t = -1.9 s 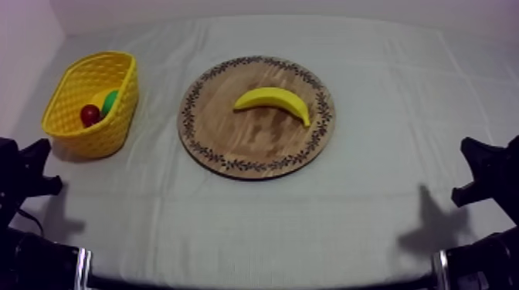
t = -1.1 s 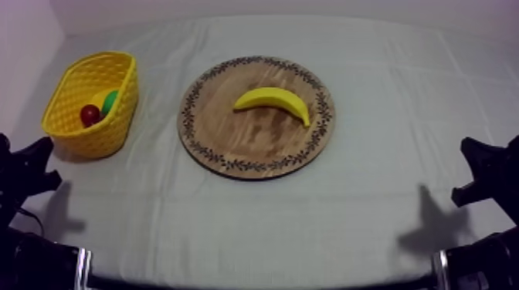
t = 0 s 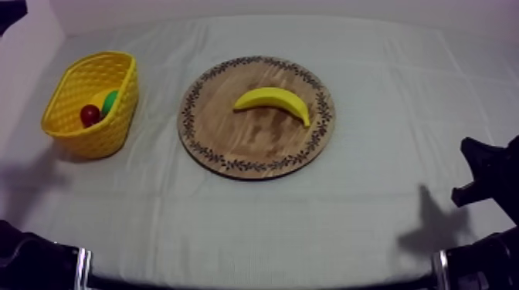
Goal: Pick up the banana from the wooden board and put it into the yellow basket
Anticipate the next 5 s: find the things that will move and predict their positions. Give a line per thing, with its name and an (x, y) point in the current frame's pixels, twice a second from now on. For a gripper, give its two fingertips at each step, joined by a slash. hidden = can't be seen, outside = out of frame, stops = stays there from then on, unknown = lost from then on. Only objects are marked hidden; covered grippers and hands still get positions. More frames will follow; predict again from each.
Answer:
robot's left gripper: (23, 13)/(23, 13) outside outside outside outside (267, 12)/(268, 15) (248, 1)/(260, 37) (249, 29)/(257, 66) (256, 62)/(263, 94) (262, 69)/(269, 99) (262, 77)/(264, 92)

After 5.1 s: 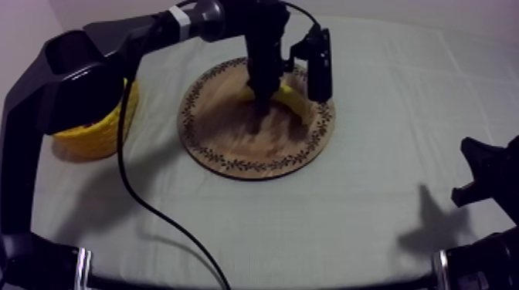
yellow banana: (276, 96) (275, 100) (270, 103) (260, 92) (210, 33) (126, 10) (96, 17) (95, 51) (95, 85) (94, 105) (94, 105)
dark red round fruit: hidden hidden hidden (90, 115) (90, 115) (90, 115) (89, 115) (87, 117) (84, 119) (83, 123) (83, 126)
robot's left gripper: (261, 78)/(263, 92) (257, 84)/(260, 101) (255, 88)/(257, 103) (245, 79)/(247, 92) (186, 31)/(193, 44) (101, 8)/(114, 17) (84, 29)/(99, 29) (79, 75)/(94, 73) (77, 87)/(93, 85) (59, 87)/(94, 84) (50, 54)/(76, 49)

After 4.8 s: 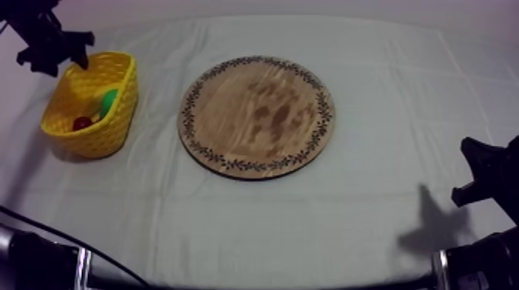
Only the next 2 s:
robot's left gripper: (53, 71)/(86, 66) (50, 46)/(61, 44) (25, 55)/(25, 55) (14, 104)/(14, 104) (43, 137)/(43, 137)

